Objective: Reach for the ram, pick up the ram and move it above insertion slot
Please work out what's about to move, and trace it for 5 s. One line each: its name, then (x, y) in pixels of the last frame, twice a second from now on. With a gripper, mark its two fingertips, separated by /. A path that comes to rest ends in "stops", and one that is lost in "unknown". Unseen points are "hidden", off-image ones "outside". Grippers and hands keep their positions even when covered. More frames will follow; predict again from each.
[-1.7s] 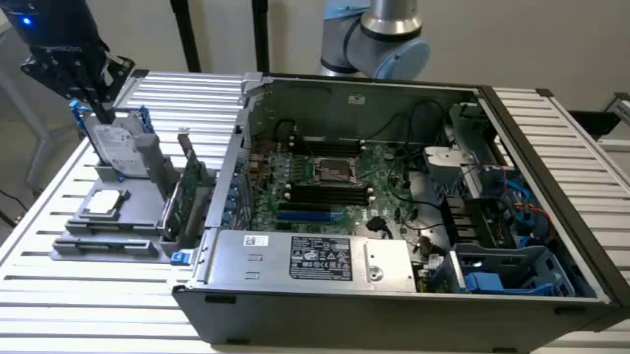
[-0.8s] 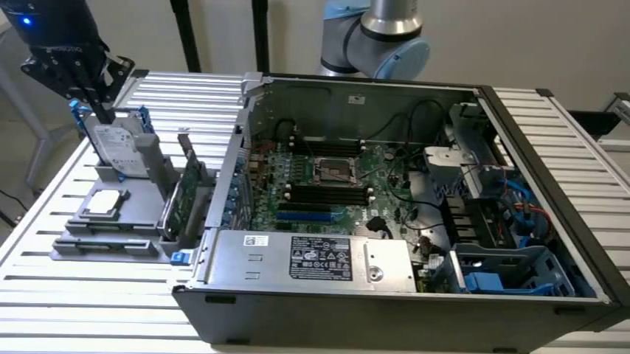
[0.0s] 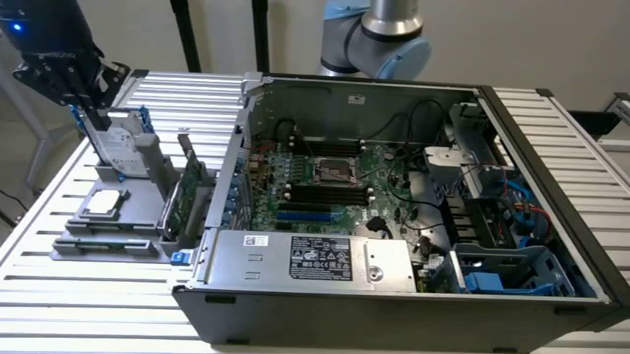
gripper: (107, 125)/(107, 125) (101, 135)/(100, 135) (93, 147)/(92, 147) (85, 158)/(85, 158) stops

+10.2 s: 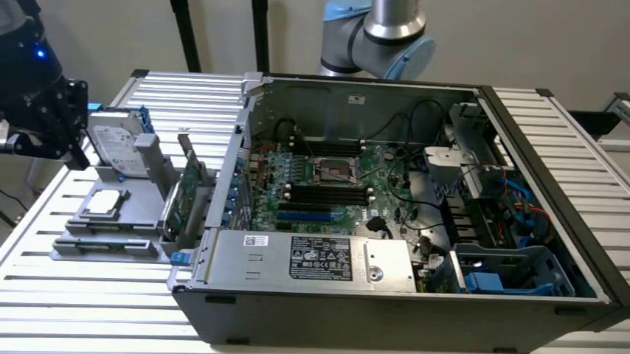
gripper: (83, 167)/(83, 168) (83, 168)/(83, 168) (81, 168)/(81, 168) (80, 168)/(79, 168) (81, 166)/(78, 171) (84, 161)/(75, 177) (86, 166)/(78, 182) (89, 172)/(81, 188) (91, 178)/(83, 194) (93, 183)/(85, 199) (95, 189)/(87, 205)

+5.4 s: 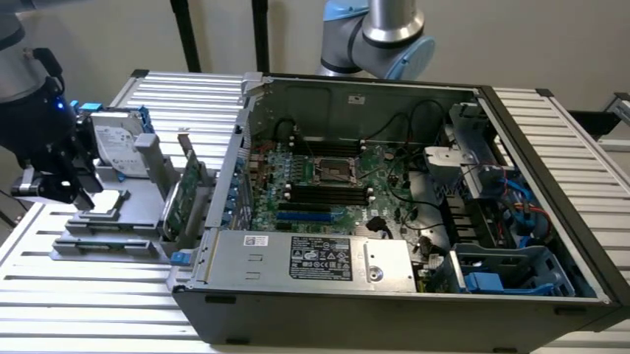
gripper: (96, 193)/(89, 209) (98, 200)/(91, 216) (99, 206)/(92, 222) (101, 211)/(94, 228) (103, 216)/(96, 232) (104, 221)/(97, 237) (105, 225)/(98, 242) (106, 229)/(100, 246) (108, 233)/(101, 249) stops

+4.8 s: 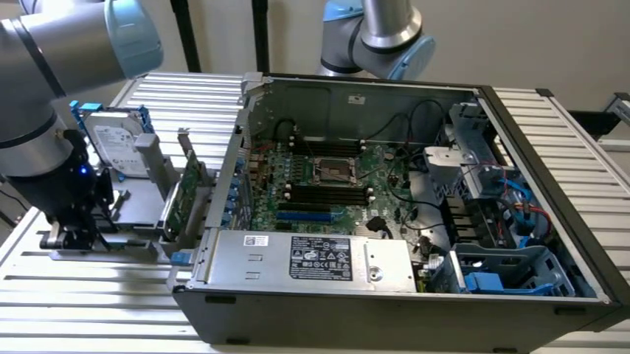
green RAM stick: (104, 246) (104, 246) (104, 246) (104, 246) (104, 246) (104, 246) (104, 245) (101, 241) (98, 238) (96, 234) (88, 225)
gripper: (109, 236)/(103, 252) (110, 238)/(104, 254) (111, 240)/(105, 256) (111, 243)/(106, 253) (109, 247)/(108, 249) (109, 247)/(108, 249) (109, 247)/(108, 249) (109, 247)/(108, 249) (106, 244)/(106, 245) (101, 236)/(101, 238) (96, 227)/(95, 229)

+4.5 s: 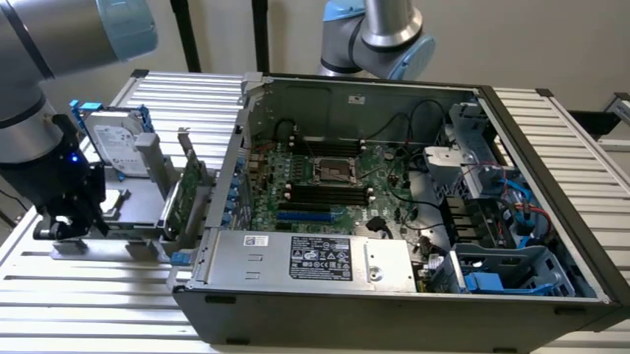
green RAM stick: (96, 234) (88, 225) (85, 216) (94, 205) (103, 194) (112, 183) (122, 172) (134, 160) (150, 151) (170, 150) (191, 149)
gripper: (101, 236)/(101, 238) (96, 227)/(95, 229) (93, 218)/(92, 220) (101, 207)/(100, 209) (113, 196)/(112, 198) (126, 184)/(125, 186) (140, 171)/(140, 173) (156, 157)/(155, 159) (174, 148)/(174, 150) (196, 147)/(196, 149) (217, 147)/(217, 149)

